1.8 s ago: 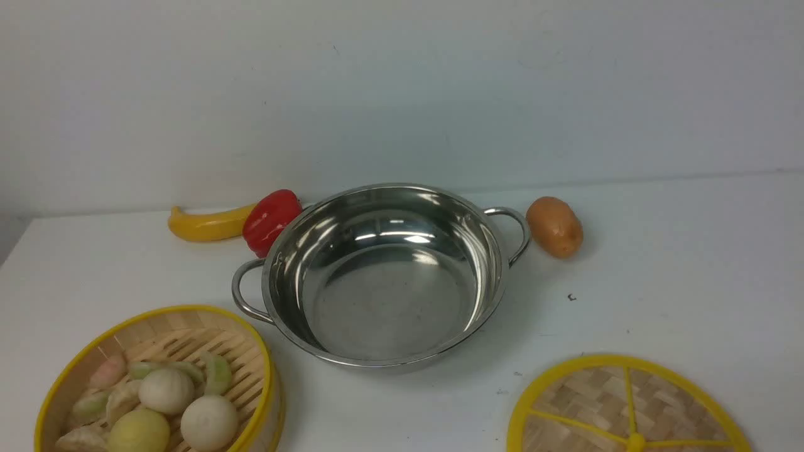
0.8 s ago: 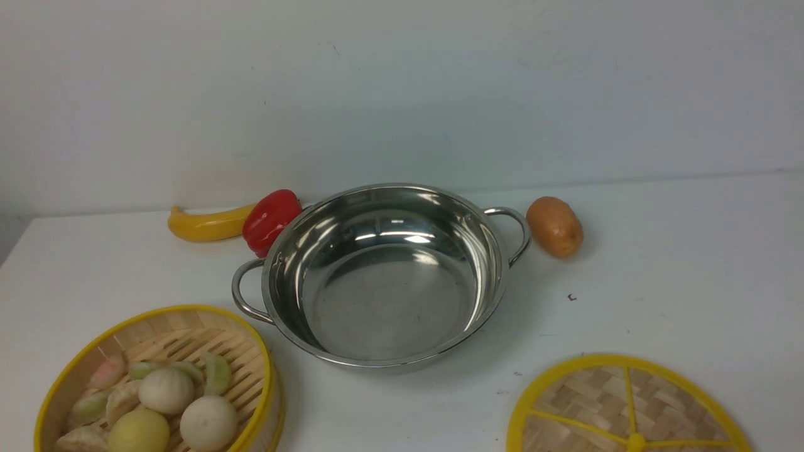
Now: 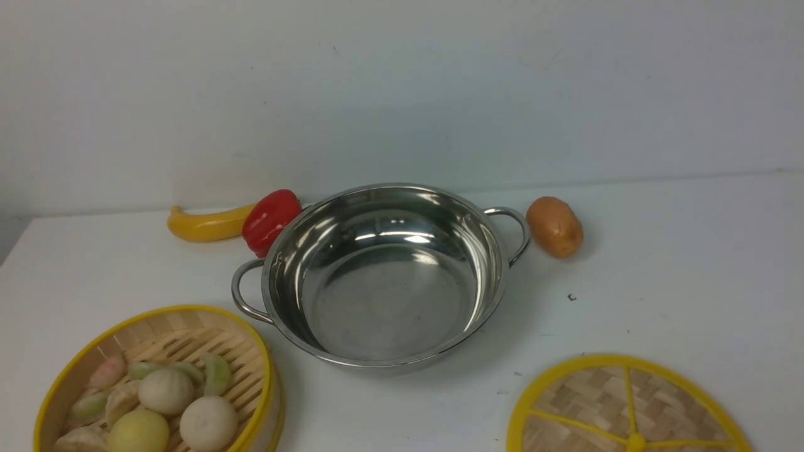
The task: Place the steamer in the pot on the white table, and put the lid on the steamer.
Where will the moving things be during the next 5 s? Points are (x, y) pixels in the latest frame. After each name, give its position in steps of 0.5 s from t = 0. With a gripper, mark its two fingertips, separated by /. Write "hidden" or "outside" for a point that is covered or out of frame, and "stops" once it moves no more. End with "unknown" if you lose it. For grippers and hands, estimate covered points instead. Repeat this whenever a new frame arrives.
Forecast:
bamboo steamer with dumplings: (158, 394) (158, 394) (158, 394) (158, 394) (115, 388) (58, 380) (108, 235) (280, 250) (384, 264) (386, 271) (386, 270)
robot's left gripper: outside outside outside (17, 400)/(50, 393) (34, 413)/(61, 406) outside outside (277, 195)/(283, 195) (307, 227)/(312, 227) (313, 244)/(319, 245) (292, 207)/(329, 209)
robot's right gripper: outside outside outside (803, 393)/outside (803, 400)/outside (797, 407)/outside (774, 432)/(801, 428) (761, 431)/(788, 427) (761, 436)/(788, 432) (761, 436)/(788, 432) (760, 416)/(788, 412)

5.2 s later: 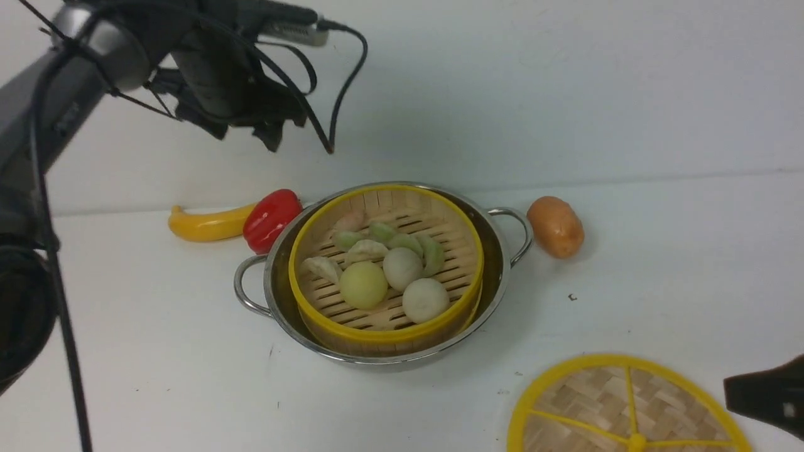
yellow-rimmed woven steamer lid: (633, 438) (633, 438) (633, 438) (633, 438) (570, 376) (466, 273) (400, 217) (393, 233) (386, 249) (384, 256) (384, 257)
robot's left gripper: (235, 129)/(282, 136) (77, 84)/(134, 93) outside/(8, 398) outside outside outside stops
robot's right gripper: (735, 395)/(764, 391) (628, 421)/(655, 407) (638, 428)/(666, 413) outside/(639, 439) (649, 399)/(663, 392) (426, 185)/(438, 178) (402, 205)/(413, 198) (400, 225)/(411, 217) (380, 237)/(390, 229) (372, 238)/(381, 230) (369, 232)/(378, 223)

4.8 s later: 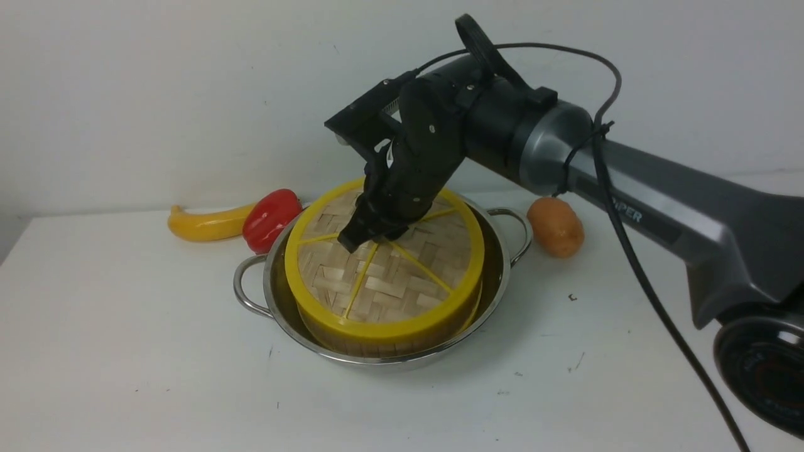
robot's right gripper: (370, 236)/(380, 228) (370, 231)/(379, 222) (368, 232)/(378, 223) (364, 229)/(398, 199) outside (800, 271)/(800, 271) (781, 309)/(784, 308) outside outside outside outside

